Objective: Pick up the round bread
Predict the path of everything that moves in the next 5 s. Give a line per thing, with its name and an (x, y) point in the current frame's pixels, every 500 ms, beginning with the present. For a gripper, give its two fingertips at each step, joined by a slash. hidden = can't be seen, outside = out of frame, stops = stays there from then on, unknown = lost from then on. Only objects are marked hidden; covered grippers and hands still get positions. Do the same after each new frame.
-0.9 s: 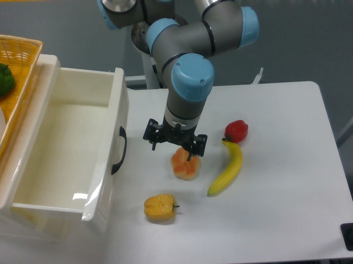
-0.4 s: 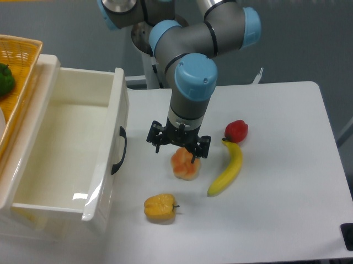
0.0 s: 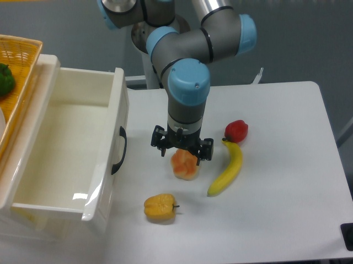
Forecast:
round bread roll: (185, 163) (185, 163) (185, 163) (185, 163) (185, 163) (185, 164) (185, 166) (185, 169) (186, 168) (181, 161) (174, 151)
gripper: (198, 162)/(166, 154) (202, 165)/(171, 159) (199, 165)/(169, 159) (196, 164)/(169, 158) (196, 165)/(169, 160) (198, 168)/(171, 162) (193, 169)/(178, 166) (192, 171)/(188, 170) (197, 170)/(193, 169) (187, 159)/(183, 158) (175, 150)/(171, 148)

